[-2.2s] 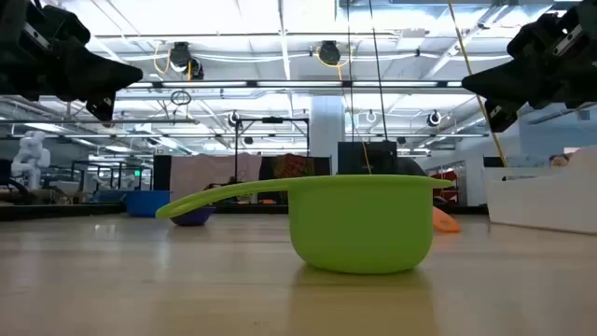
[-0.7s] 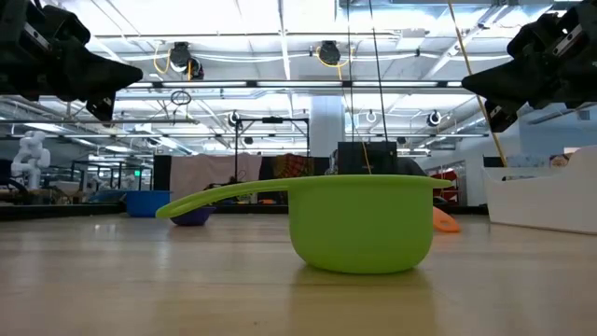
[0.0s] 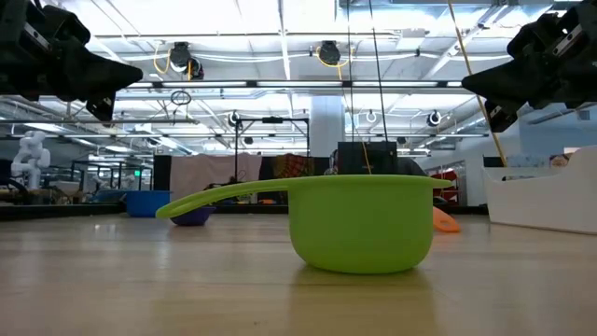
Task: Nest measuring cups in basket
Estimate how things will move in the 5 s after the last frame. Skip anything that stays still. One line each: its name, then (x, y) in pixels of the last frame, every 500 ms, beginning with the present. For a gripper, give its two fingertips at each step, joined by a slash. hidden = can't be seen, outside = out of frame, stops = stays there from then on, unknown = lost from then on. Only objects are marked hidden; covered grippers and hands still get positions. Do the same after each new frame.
robot's left gripper: (141, 75)/(141, 74) (141, 75)/(141, 74) (142, 75)/(141, 75) (142, 55)/(141, 54) outside outside (222, 6)/(222, 5) (230, 33)/(230, 33) (231, 28)/(231, 27) (225, 17)/(225, 16) (224, 16)/(224, 15)
robot's right gripper: (466, 98)/(466, 98) (466, 98)/(466, 98) (464, 64)/(464, 64) (473, 18)/(473, 18) outside outside (413, 24)/(409, 30) outside outside outside outside

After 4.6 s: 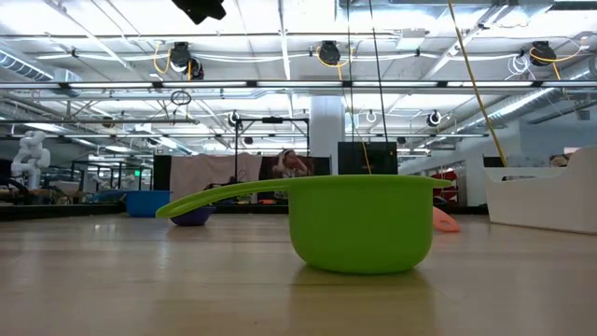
red measuring cup: hidden hidden hidden (580, 205) (566, 205) (562, 205) (541, 201) (514, 195) (426, 180) (345, 186) (324, 200)
robot's right gripper: outside outside outside (575, 171)/(522, 172) (490, 168)/(454, 166) (520, 134)/(480, 135) (540, 192)/(499, 188) (502, 190)/(501, 190) (385, 139)/(385, 139) (314, 171)/(314, 171) (298, 178)/(298, 178)

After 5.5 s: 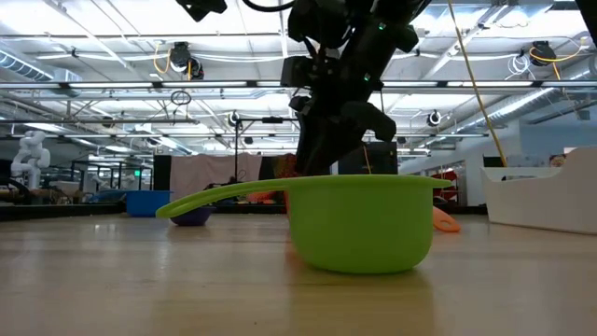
robot's left gripper: (226, 9)/(225, 9) (205, 60)/(204, 60) (173, 107)/(172, 107) (160, 148)/(161, 150) (147, 156)/(153, 166) (152, 170)/(157, 180) (149, 173)/(153, 186) (139, 190)/(143, 203) (139, 196)/(143, 209) (143, 191)/(145, 206) (153, 193)/(156, 207)
robot's right gripper: (301, 180)/(293, 173) (299, 119)/(293, 111) (349, 66)/(338, 67) (417, 118)/(396, 116) (443, 132)/(422, 132) (446, 105)/(426, 110) (453, 105)/(432, 110) (458, 103)/(436, 109) stops

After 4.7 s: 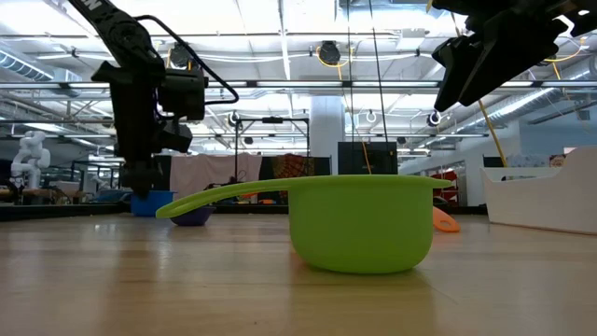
blue measuring cup: (146, 203) (146, 203) (146, 203) (145, 203) (145, 203) (144, 202) (145, 200) (165, 193) (216, 157) (252, 122) (276, 111)
robot's left gripper: (145, 185)/(146, 201) (158, 193)/(162, 206) (155, 190)/(158, 204) (156, 192)/(160, 205) (156, 198)/(161, 208) (157, 206)/(157, 207) (159, 208)/(159, 208) (177, 206)/(177, 206) (230, 168)/(230, 168) (276, 93)/(276, 93) (295, 99)/(295, 99)
robot's right gripper: (459, 102)/(437, 108) (460, 101)/(438, 109) (484, 149)/(460, 150) (485, 142)/(459, 145) (489, 141)/(462, 145) (491, 141)/(464, 145) (491, 141)/(464, 145) (490, 141)/(464, 145) (490, 140)/(463, 145) (464, 127)/(441, 130) (438, 100)/(417, 105)

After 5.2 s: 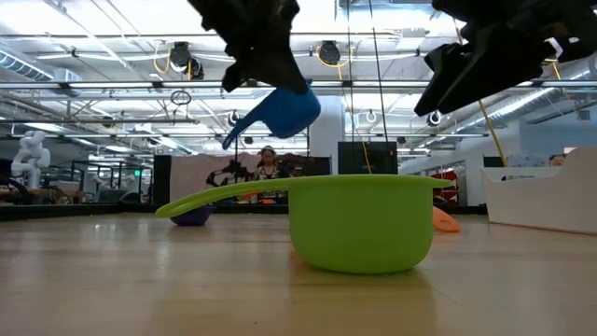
blue measuring cup: (285, 113) (308, 127) (307, 132) (312, 154) (320, 181) hidden hidden hidden hidden hidden hidden
robot's left gripper: (307, 95)/(307, 94) (341, 108)/(342, 107) (332, 118)/(333, 117) (343, 111)/(345, 109) (331, 121)/(344, 111) (297, 136)/(307, 135) (264, 172)/(267, 176) (259, 203)/(261, 204) (270, 201)/(271, 199) (264, 201)/(266, 198) (264, 200)/(265, 197)
robot's right gripper: (437, 109)/(416, 112) (454, 131)/(432, 131) (483, 155)/(458, 151) (494, 156)/(467, 153) (504, 154)/(475, 152) (501, 153)/(474, 152) (510, 147)/(480, 148) (518, 146)/(486, 147) (518, 147)/(486, 147) stops

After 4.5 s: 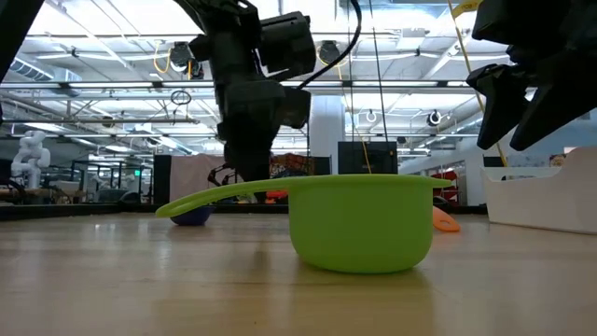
robot's left gripper: (264, 201)/(266, 198) (264, 200)/(265, 197) (271, 196)/(272, 191) (268, 187)/(269, 182) (252, 191)/(252, 193) (292, 141)/(295, 144) (256, 55)/(256, 52) (157, 88)/(150, 82) (72, 122)/(52, 117) outside outside
robot's right gripper: (513, 147)/(482, 146) (514, 148)/(483, 147) (515, 150)/(484, 149) (475, 152)/(460, 145) (422, 155)/(421, 144) (421, 171)/(419, 164) (431, 141)/(429, 141) (469, 111)/(455, 114) (489, 111)/(472, 116) (493, 115)/(475, 119) (493, 115)/(476, 120)

